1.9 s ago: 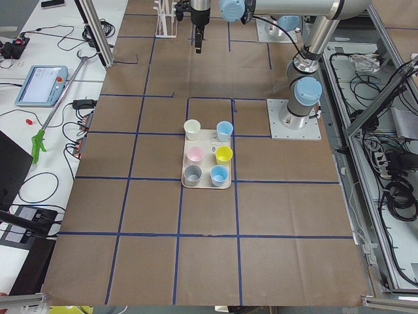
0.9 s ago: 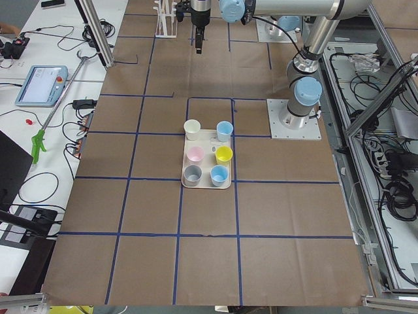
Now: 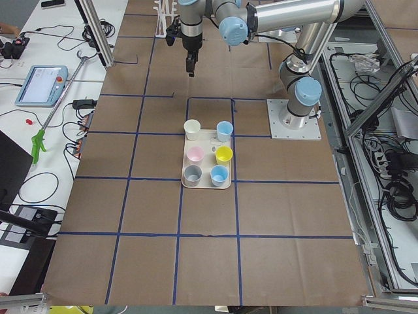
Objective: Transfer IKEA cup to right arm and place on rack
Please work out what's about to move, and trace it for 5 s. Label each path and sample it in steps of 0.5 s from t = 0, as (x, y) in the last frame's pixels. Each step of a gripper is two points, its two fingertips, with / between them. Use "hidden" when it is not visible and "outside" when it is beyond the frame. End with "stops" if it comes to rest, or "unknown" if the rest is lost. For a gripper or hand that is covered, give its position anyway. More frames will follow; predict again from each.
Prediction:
cream cup: (192, 130) (192, 130) (192, 130) (192, 130) (192, 130) (192, 130) (193, 130) (195, 124) (191, 113) (173, 93) (159, 74)
robot's left gripper: (192, 76)/(195, 62) (192, 99)/(195, 84) (192, 115)/(194, 100) (192, 126)/(193, 111) (192, 130)/(194, 115) (193, 130)/(194, 117) (195, 125)/(195, 122) (197, 121)/(197, 121) (192, 99)/(192, 99) (176, 82)/(176, 81) (156, 68)/(156, 67)
robot's right gripper: outside outside outside outside outside (203, 3)/outside (196, 7)/(203, 9) (190, 8)/(198, 16) (187, 5)/(195, 18) (186, 10)/(194, 24) (185, 10)/(193, 24)

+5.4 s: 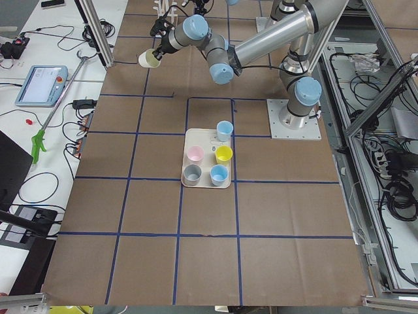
cream cup: (149, 59) (157, 51) (165, 43) (171, 38) (173, 36) stops
robot's left gripper: (156, 49)/(156, 48) (169, 35)/(169, 34) (174, 37)/(174, 37) (179, 34)/(179, 34) stops
robot's right gripper: (183, 7)/(190, 21) (182, 8)/(190, 22) (181, 12)/(189, 25) (178, 16)/(187, 29) (174, 17)/(183, 30) (172, 19)/(181, 32) (170, 23)/(180, 35) (170, 27)/(180, 39) (171, 28)/(181, 40) stops

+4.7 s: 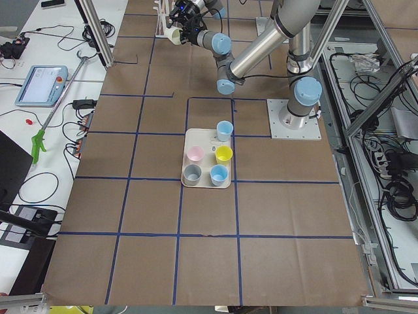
cream cup: (174, 35) (174, 35) (174, 34) (175, 33) (173, 30) (170, 27) (168, 23) hidden hidden hidden hidden
robot's left gripper: (180, 32)/(181, 32) (180, 32)/(181, 31) (181, 30)/(182, 30) (181, 29)/(182, 29) (176, 34)/(184, 27) (172, 39)/(183, 28) (169, 46)/(179, 33) (163, 53)/(169, 37) (174, 57)/(177, 43) (194, 54)/(195, 41) (200, 53)/(200, 40)
robot's right gripper: (169, 30)/(178, 41) (168, 30)/(178, 41) (167, 32)/(175, 41) (168, 32)/(175, 40) (168, 32)/(175, 40) (166, 29)/(173, 37) (160, 19)/(165, 26) (156, 6)/(159, 10) outside outside outside

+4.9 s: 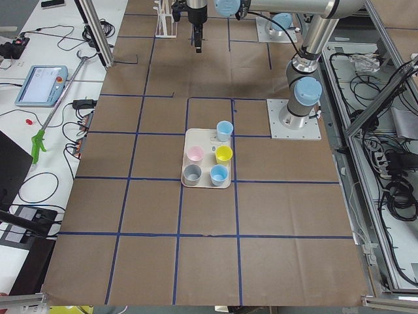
cream cup: hidden hidden hidden (153, 3) (155, 9) (156, 14) stops
robot's left gripper: (199, 53)/(200, 41) (201, 55)/(202, 42) (206, 78)/(208, 64) (216, 101)/(218, 86) (223, 109)/(223, 94) (223, 118)/(223, 104) (224, 128)/(224, 114) (227, 130)/(226, 116) (228, 132)/(227, 118) (227, 131)/(227, 126) (220, 123)/(220, 122)
robot's right gripper: outside outside outside (148, 2)/outside (148, 4)/outside (149, 3)/outside outside outside outside outside outside

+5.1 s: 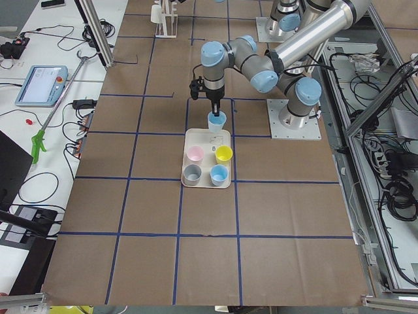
light blue cup: (217, 122) (196, 99) (169, 82) (153, 69) (157, 56) (161, 42) (164, 34) (167, 30) stops
robot's left gripper: (217, 117)/(217, 116) (202, 90)/(202, 90) (167, 75)/(167, 74) (144, 58)/(145, 58) (153, 46)/(153, 46) (167, 36)/(168, 36) (172, 32)/(173, 32) (175, 28)/(175, 28) stops
robot's right gripper: outside/(170, 1) outside/(172, 4) outside/(173, 8) outside/(177, 12) outside/(181, 14) (172, 0)/(180, 14) (171, 1)/(180, 15) (172, 3)/(180, 16) (171, 8)/(180, 21) (169, 16)/(179, 28) (167, 17)/(176, 29)

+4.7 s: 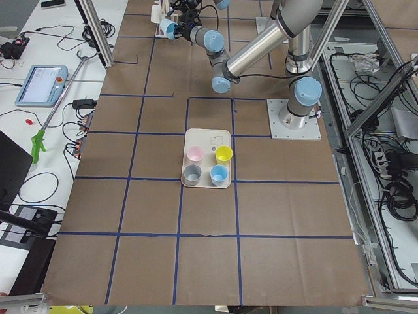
robot's right gripper: (168, 18)/(177, 30) (166, 18)/(175, 30) (166, 20)/(175, 32) (166, 24)/(175, 36) (166, 24)/(175, 36) (164, 24)/(173, 36) (162, 23)/(172, 35) stops

